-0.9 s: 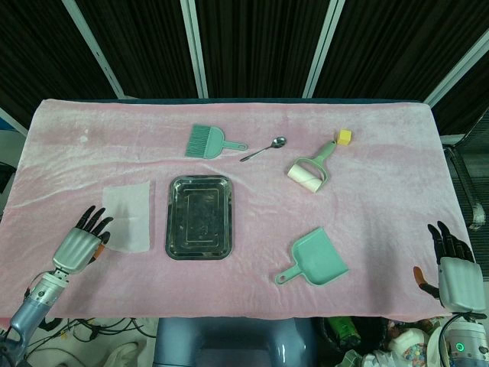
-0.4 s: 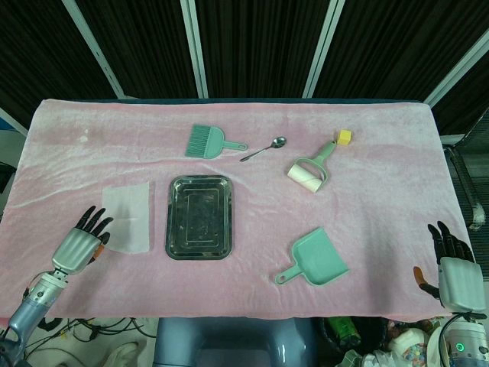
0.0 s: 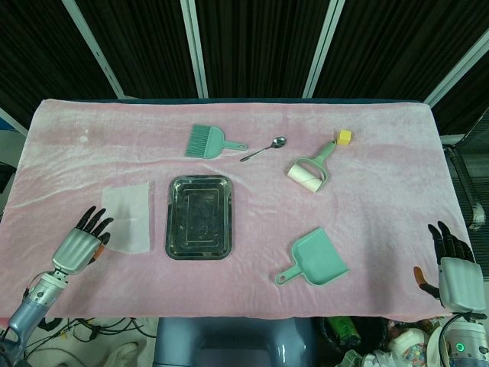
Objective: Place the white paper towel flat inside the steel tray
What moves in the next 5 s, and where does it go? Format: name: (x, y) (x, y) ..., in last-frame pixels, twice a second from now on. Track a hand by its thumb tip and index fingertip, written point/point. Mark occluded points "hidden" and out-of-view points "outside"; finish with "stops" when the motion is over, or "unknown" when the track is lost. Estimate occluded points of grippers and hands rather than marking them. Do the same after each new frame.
white paper towel: (127, 218) (124, 215) (132, 202) (165, 189) (181, 201) (187, 214) (187, 215) (194, 210) (198, 211) (199, 213) (199, 215)
left robot hand: (103, 245)/(105, 242) (96, 228)/(97, 226) (107, 194)/(110, 191) (141, 177)/(144, 173) (153, 200)/(159, 197) (153, 225)/(160, 222) (151, 233)/(155, 229) (159, 229)/(163, 224) (167, 233)/(169, 228) (170, 235)/(173, 231) (173, 243)/(174, 237)

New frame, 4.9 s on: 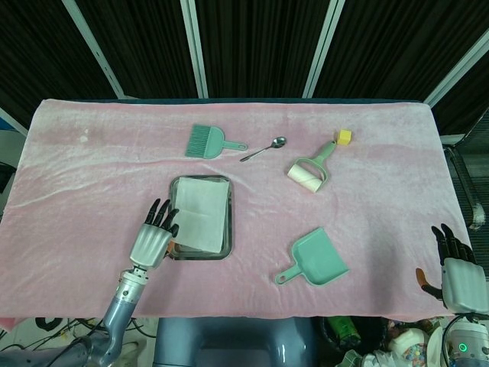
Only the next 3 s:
left robot hand: (173, 242)/(175, 236) (170, 247)/(170, 242) (172, 249)/(177, 233) (167, 251)/(175, 228) (150, 249)/(163, 223) (104, 247)/(115, 217) (65, 248)/(70, 216)

